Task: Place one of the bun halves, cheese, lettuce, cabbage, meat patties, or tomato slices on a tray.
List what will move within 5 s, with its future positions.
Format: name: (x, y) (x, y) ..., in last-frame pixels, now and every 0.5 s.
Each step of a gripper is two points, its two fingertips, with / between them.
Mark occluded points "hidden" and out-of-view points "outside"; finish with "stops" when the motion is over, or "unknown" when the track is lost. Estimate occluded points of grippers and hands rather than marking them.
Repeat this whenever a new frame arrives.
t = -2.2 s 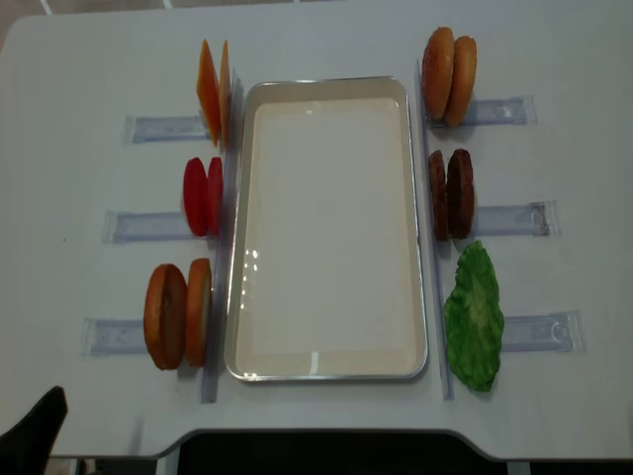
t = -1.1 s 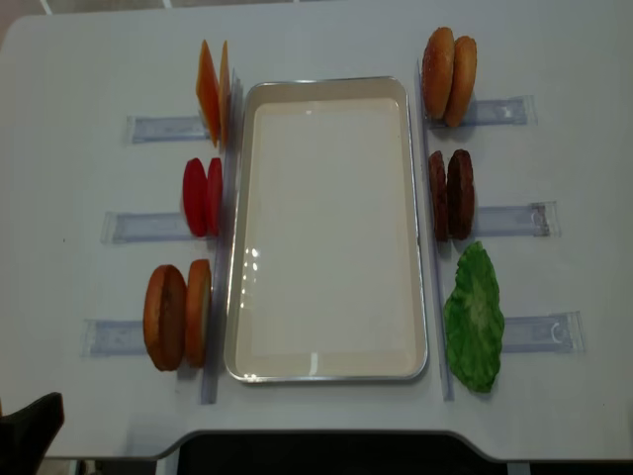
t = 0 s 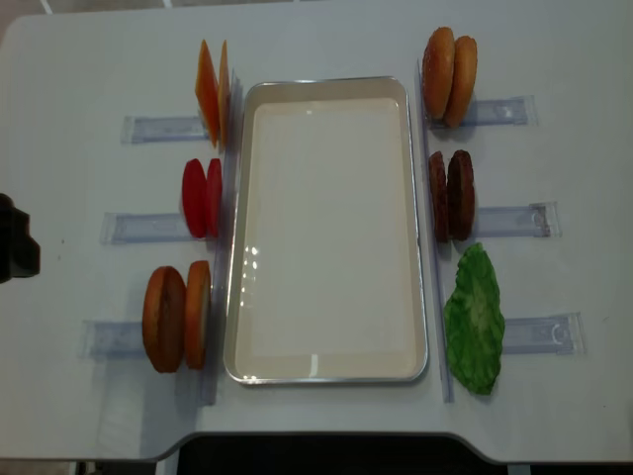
flat bun half: (199, 313) (199, 313) (199, 313) (199, 313) (199, 313) (199, 313) (199, 313) (198, 313) (194, 314) (189, 315) (183, 317)
black robot gripper: (38, 272)/(2, 281) (81, 276)/(41, 283) (142, 290)/(90, 298) (188, 296)/(127, 304) (213, 291)/(154, 297) (225, 296)/(167, 301) (227, 308)/(171, 312) (216, 321)/(171, 322) (200, 326)/(173, 325) (192, 326)/(169, 324) (183, 326)/(166, 324)

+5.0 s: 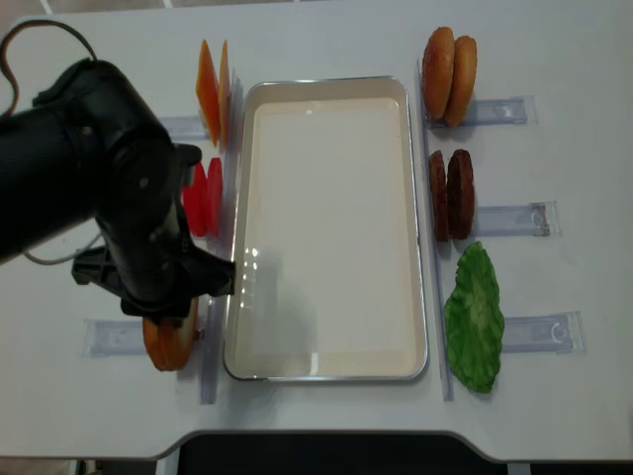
flat bun half: (183, 317) (195, 289) (244, 255) (307, 235) (329, 253) (338, 262) (339, 268) (338, 271) (333, 277) (328, 284) (324, 288)
black robot gripper: (182, 326)/(166, 324) (194, 294)/(179, 292) (239, 265)/(224, 266) (300, 249)/(286, 253) (321, 267)/(306, 272) (330, 275)/(315, 280) (330, 280)/(315, 285) (330, 284)/(313, 289) (329, 292)/(302, 300) (322, 298)/(286, 309) (279, 295)/(233, 302)

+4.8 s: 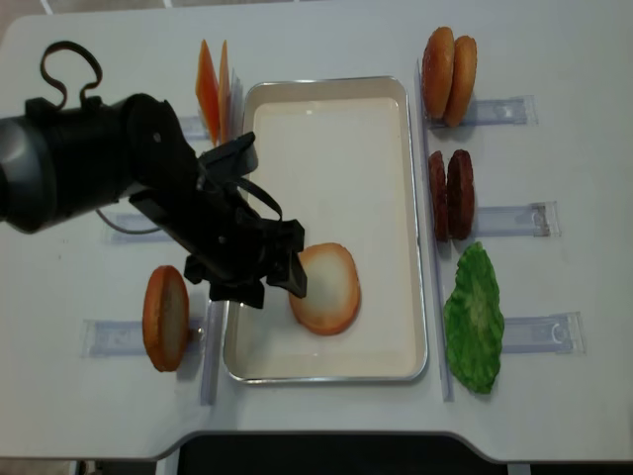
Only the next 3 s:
black robot gripper: (304, 297)/(261, 308) (242, 292)/(192, 295) (206, 270)/(152, 269) (130, 240)/(81, 237) (37, 222)/(0, 218) (24, 290)/(0, 289) (10, 358)/(0, 359)

